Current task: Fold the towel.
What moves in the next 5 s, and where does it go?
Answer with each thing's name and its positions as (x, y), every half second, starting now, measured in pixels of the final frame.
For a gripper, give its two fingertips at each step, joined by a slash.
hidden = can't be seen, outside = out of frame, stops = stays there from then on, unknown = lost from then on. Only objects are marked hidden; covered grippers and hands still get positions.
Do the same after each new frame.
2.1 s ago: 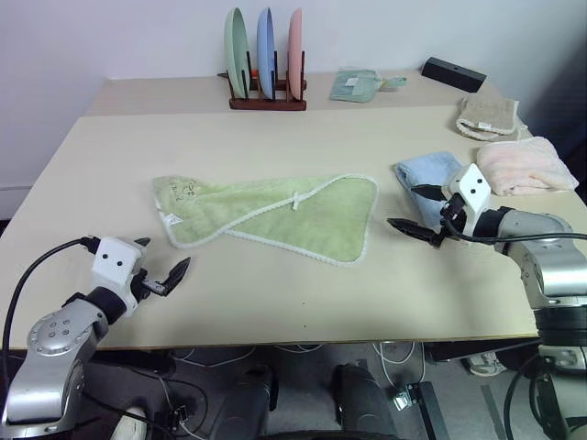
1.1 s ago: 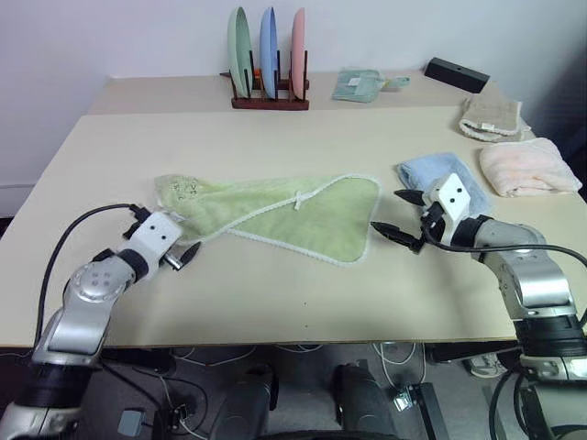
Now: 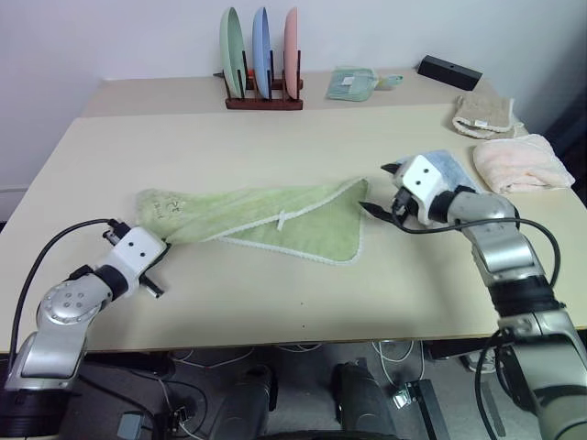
green towel: (264, 219) (257, 223) (248, 184) (241, 124) (262, 217) (265, 244) (258, 240) (256, 237) (254, 235) (258, 234) (263, 233)
left gripper: (166, 240)/(171, 244) (161, 251)/(167, 255) (143, 203)/(149, 206) (115, 119)/(119, 123) (145, 248)/(148, 253) (143, 268)/(146, 273) (151, 242)/(154, 246) (142, 226)/(155, 232) (151, 205)/(177, 219) (232, 214)/(252, 236) (250, 231)/(269, 254)
right gripper: (381, 167)/(359, 202) (350, 170)/(343, 194) (353, 132)/(354, 138) (379, 68)/(380, 74) (379, 210)/(380, 216) (385, 233)/(384, 239) (361, 200)/(359, 207) (363, 186)/(360, 201) (374, 182)/(364, 205) (391, 221)/(367, 236) (391, 236)/(376, 245)

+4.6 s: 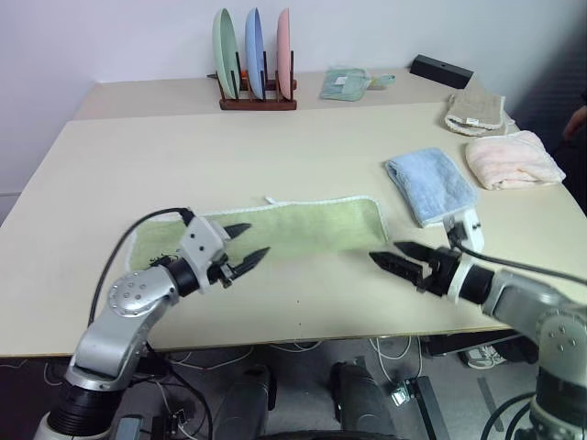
green towel: (258, 234) (264, 233) (270, 233) (285, 233) (278, 235) (277, 235) (277, 235) (278, 235) (281, 235) (248, 229) (217, 221)
left gripper: (251, 225)/(271, 247) (250, 233)/(269, 255) (249, 241)/(267, 263) (250, 237)/(268, 260) (253, 236)/(270, 259) (243, 243)/(262, 262) (226, 251)/(249, 264) (205, 262)/(236, 270) (200, 247)/(215, 251) (158, 222)/(163, 223) (170, 203)/(175, 205)
right gripper: (393, 243)/(369, 254) (390, 234)/(378, 242) (387, 225)/(387, 231) (369, 222)/(368, 226) (326, 235)/(323, 239) (316, 236)/(314, 240) (319, 228)/(317, 233) (322, 207)/(315, 223) (312, 205)/(303, 239) (311, 203)/(300, 248) (322, 203)/(309, 245)

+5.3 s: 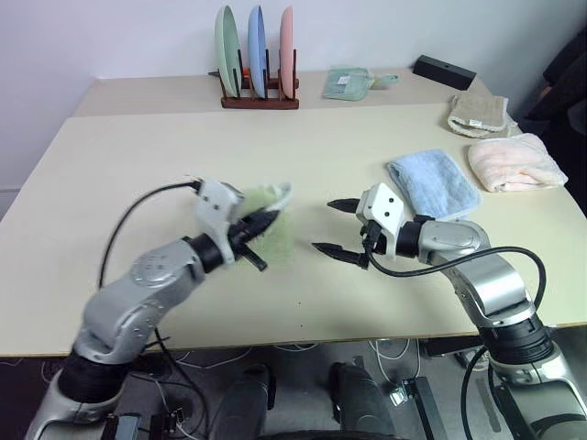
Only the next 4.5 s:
green towel: (246, 225) (253, 230) (252, 230) (253, 230) (251, 231) (252, 231) (260, 219) (48, 234) (46, 242) (42, 250)
left gripper: (275, 209)/(279, 212) (261, 219)/(275, 226) (233, 205)/(251, 214) (230, 218)/(233, 221) (206, 220)/(207, 225) (238, 225)/(236, 231) (237, 221)/(236, 226) (39, 246)/(41, 248) (98, 221)/(124, 233) (164, 203)/(207, 221)
right gripper: (327, 203)/(311, 244) (330, 210)/(318, 241) (306, 214)/(301, 228) (278, 212)/(274, 225) (294, 201)/(283, 236) (301, 195)/(287, 242) (304, 199)/(289, 246) (305, 201)/(289, 247) (340, 194)/(319, 230) (379, 192)/(353, 219)

